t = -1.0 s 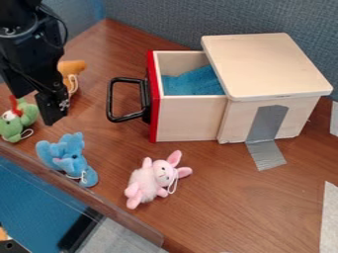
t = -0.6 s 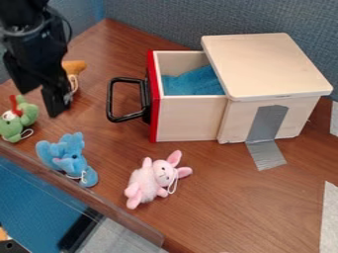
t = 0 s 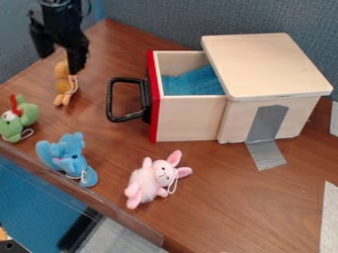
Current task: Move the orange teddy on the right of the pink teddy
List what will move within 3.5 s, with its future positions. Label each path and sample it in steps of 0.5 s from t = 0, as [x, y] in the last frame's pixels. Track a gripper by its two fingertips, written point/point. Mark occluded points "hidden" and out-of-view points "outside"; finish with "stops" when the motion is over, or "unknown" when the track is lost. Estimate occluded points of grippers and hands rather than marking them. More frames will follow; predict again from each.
orange teddy: [68, 81] [68, 81] [68, 82] [70, 79] [87, 55] [132, 86] [196, 153] [247, 207]
black gripper: [44, 58]/[73, 74] [51, 50]/[79, 66] [57, 69]/[82, 84] [62, 67]/[77, 76] [78, 40]/[93, 50] [125, 69]/[139, 81] [191, 134]/[205, 149] [245, 186]/[258, 204]

